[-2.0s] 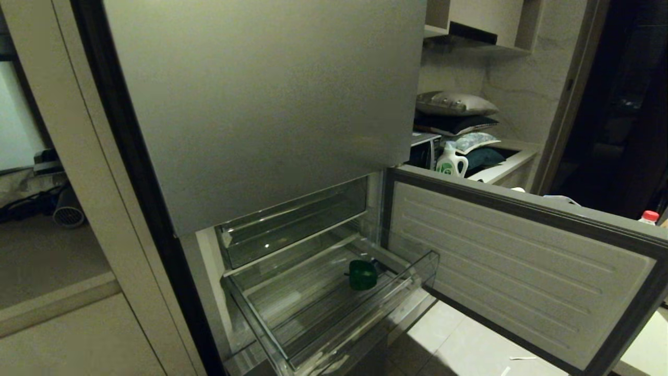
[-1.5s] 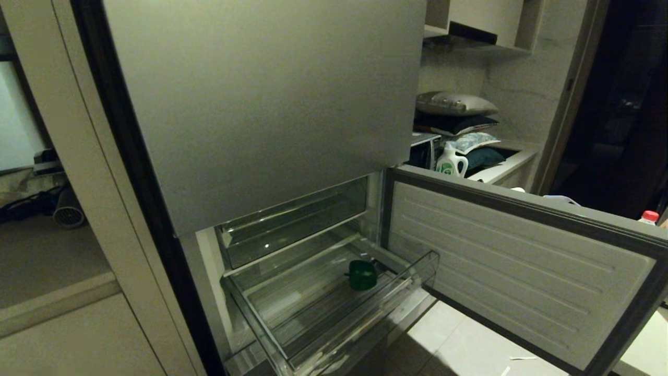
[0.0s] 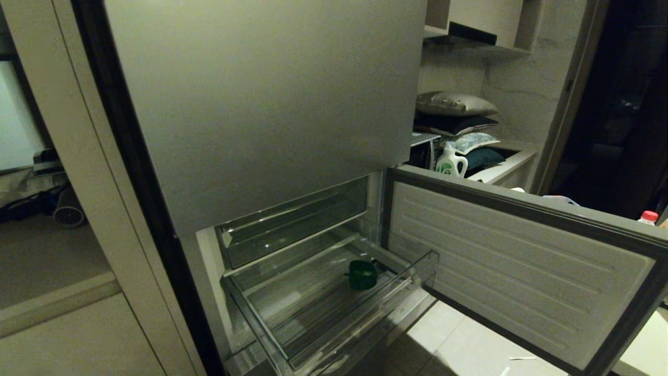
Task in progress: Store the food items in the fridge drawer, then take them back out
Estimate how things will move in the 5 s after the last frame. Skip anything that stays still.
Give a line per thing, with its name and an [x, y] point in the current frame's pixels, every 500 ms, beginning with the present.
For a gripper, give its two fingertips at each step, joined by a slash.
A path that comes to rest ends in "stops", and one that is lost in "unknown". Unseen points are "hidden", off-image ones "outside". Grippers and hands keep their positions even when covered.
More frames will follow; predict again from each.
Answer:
green bell pepper: [362, 275] [398, 279] [441, 286] [533, 315] [551, 321] [565, 327] stops
clear plastic fridge drawer: [328, 306] [366, 306] [410, 308] [497, 323] [515, 327] [529, 329] stops
robot's right gripper: outside outside outside outside outside [599, 256]/[601, 256] [578, 284]/[579, 284] [569, 295]/[583, 295] [560, 293]/[593, 294] [551, 302]/[590, 303] [545, 308]/[586, 310]

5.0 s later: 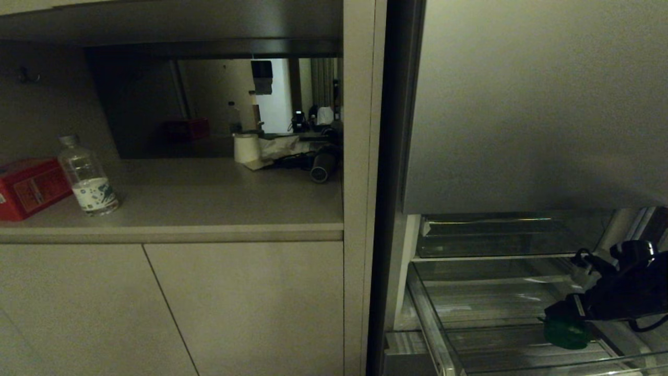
green bell pepper: [568, 328] [568, 328] [568, 328] [568, 328] [570, 328] [584, 321] [618, 308] [656, 309] hidden hidden hidden
clear plastic fridge drawer: [531, 330] [531, 330] [531, 330] [531, 330] [531, 330] [531, 330] [531, 330] [531, 330] [509, 325] [435, 312] [352, 308]
robot's right gripper: [545, 308]/[586, 310] [540, 314]/[581, 316] [539, 318]/[580, 319] [537, 317]/[578, 319] [541, 318]/[572, 319] [547, 310]/[579, 310] [575, 295]/[613, 296] [631, 288]/outside [659, 315]/outside outside outside

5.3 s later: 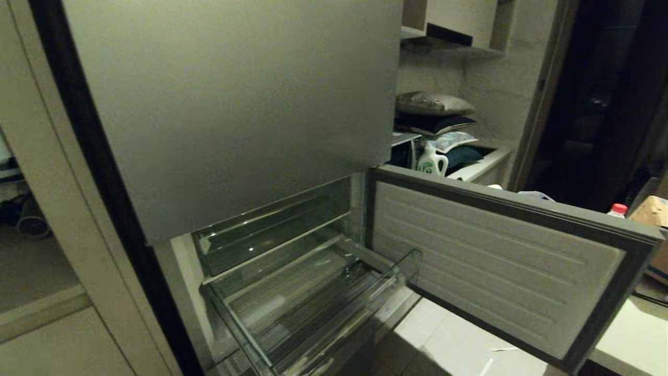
clear plastic fridge drawer: [309, 310] [300, 312] [291, 313] stops
robot's right gripper: outside [561, 181]/outside outside outside outside outside outside outside outside stops

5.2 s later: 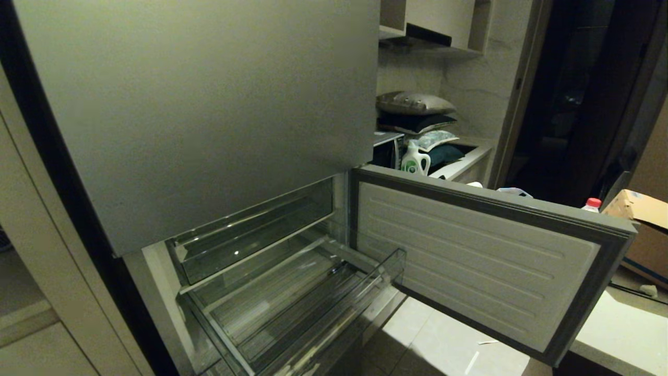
clear plastic fridge drawer: [290, 313] [290, 313] [290, 313] [306, 312] [368, 309] [453, 317] [502, 326] [502, 326] [499, 322] [489, 310] [479, 297]
robot's right gripper: outside [556, 210]/outside outside outside outside outside [625, 359]/[626, 359] [588, 372]/[589, 372] [569, 364]/[570, 364] [531, 331]/[532, 331] [492, 295]/[493, 295]

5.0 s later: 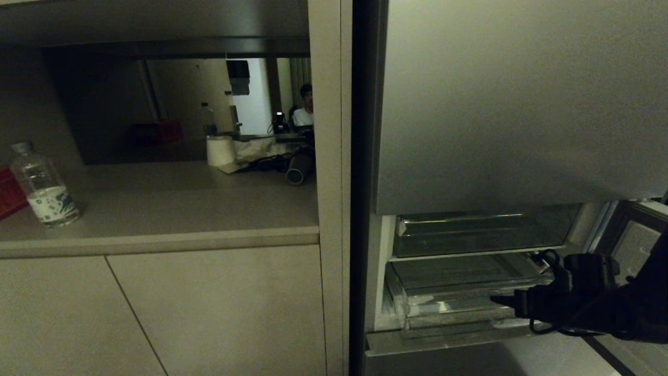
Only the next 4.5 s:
clear plastic fridge drawer: [479, 297] [472, 282] [471, 279] stops
robot's right gripper: [492, 295]/[493, 295] [470, 274]/[470, 274] [477, 285]/[477, 285] [517, 300]/[518, 300] [603, 329]/[604, 330] outside outside stops

